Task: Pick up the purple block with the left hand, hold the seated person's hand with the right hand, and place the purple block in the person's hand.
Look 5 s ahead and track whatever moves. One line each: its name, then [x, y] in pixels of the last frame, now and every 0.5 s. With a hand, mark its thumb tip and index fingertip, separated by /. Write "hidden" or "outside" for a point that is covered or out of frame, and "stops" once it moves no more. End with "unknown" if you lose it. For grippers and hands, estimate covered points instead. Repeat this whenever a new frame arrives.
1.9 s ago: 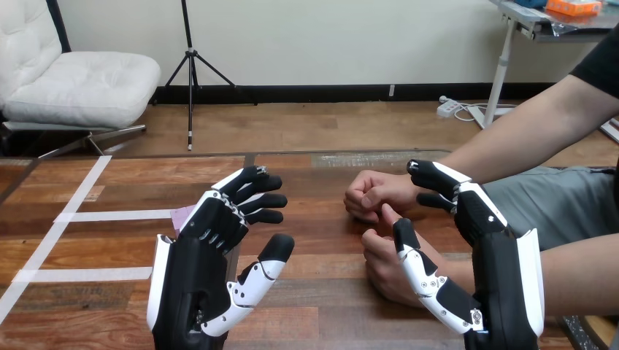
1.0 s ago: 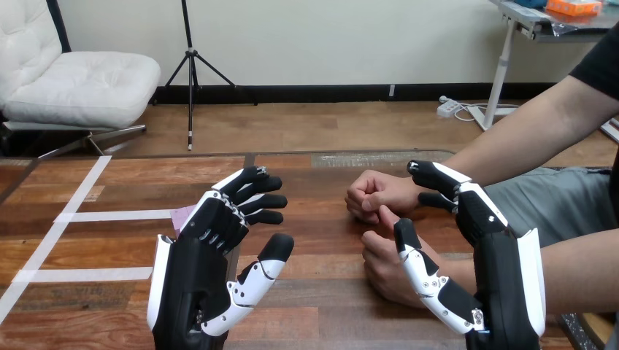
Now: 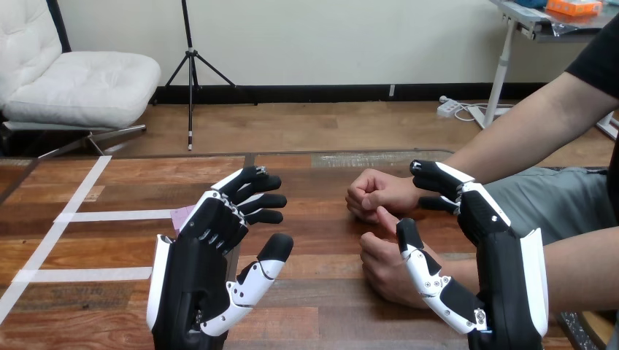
left robot hand: [285, 237]/[265, 170] [291, 242]/[267, 170] [270, 235]/[233, 150] [248, 229]/[199, 129] [233, 219]/[181, 115] [222, 208]/[174, 105] [213, 196]/[168, 95] [221, 208]/[187, 117] [227, 219]/[201, 136] [231, 229]/[208, 150] [236, 239]/[215, 163]

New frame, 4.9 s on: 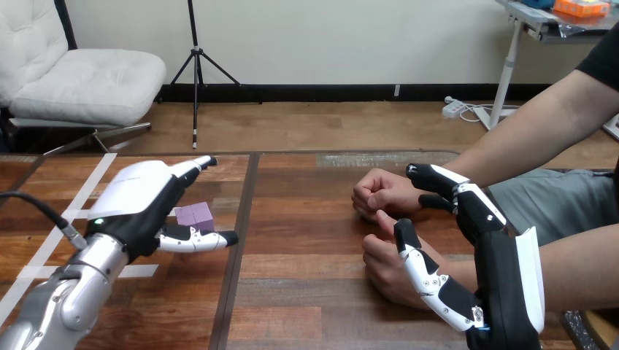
left robot hand: [236, 237]/[215, 161] [236, 247]/[217, 173] [231, 253]/[214, 180] [228, 254]/[209, 180] [224, 255]/[205, 180] [221, 254]/[200, 178] [217, 251]/[195, 175] [214, 249]/[192, 177] [213, 246]/[191, 180] [213, 242]/[193, 176] [218, 238]/[199, 174]

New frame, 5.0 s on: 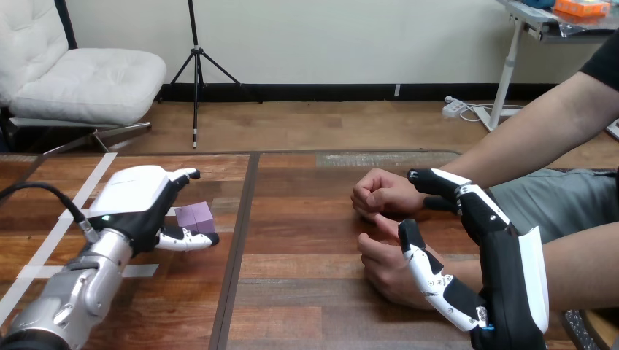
left robot hand: [218, 238]/[199, 174] [222, 243]/[203, 181] [223, 246]/[205, 185] [225, 246]/[208, 186] [224, 248]/[209, 190] [217, 252]/[201, 196] [213, 247]/[198, 199] [205, 243]/[194, 202] stops

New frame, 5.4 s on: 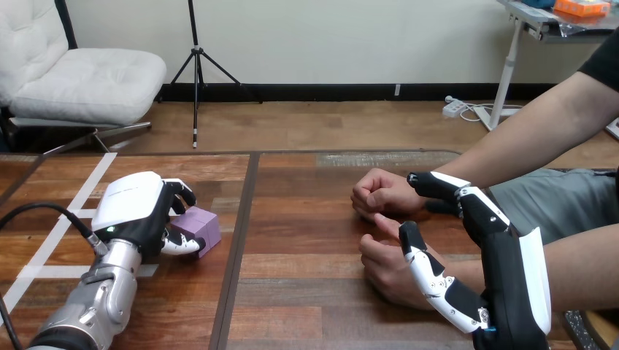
left robot hand: [204, 243]/[193, 203] [212, 246]/[195, 199] [217, 248]/[196, 196] [221, 250]/[198, 194] [223, 250]/[199, 194] [224, 249]/[199, 194] [224, 248]/[199, 194] [227, 242]/[204, 190] [229, 237]/[209, 189] [231, 229]/[210, 180] [228, 222]/[204, 173]

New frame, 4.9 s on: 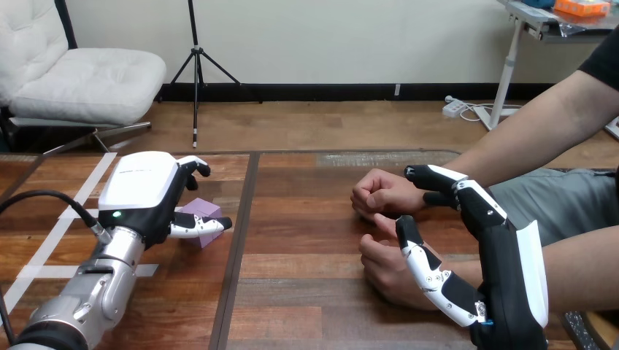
left robot hand: [230, 222]/[207, 174] [220, 222]/[194, 169] [209, 222]/[173, 163] [197, 211]/[144, 162] [182, 191]/[127, 160] [177, 185]/[128, 160] [184, 190]/[140, 166] [195, 198]/[154, 172] [213, 207]/[172, 178] [230, 218]/[187, 180] [242, 223]/[199, 182]

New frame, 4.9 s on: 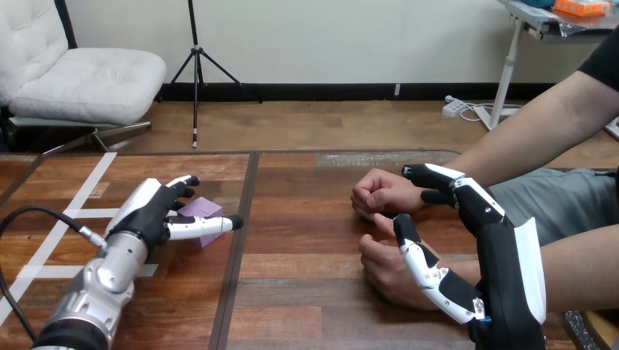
left robot hand: [242, 222]/[198, 181] [245, 226]/[201, 186] [243, 232]/[198, 189] [239, 240]/[194, 188] [235, 237]/[191, 184] [227, 229]/[190, 183] [219, 221]/[189, 181] [213, 234]/[188, 193] [213, 234]/[187, 195] [216, 237]/[187, 200] [219, 239]/[188, 203]

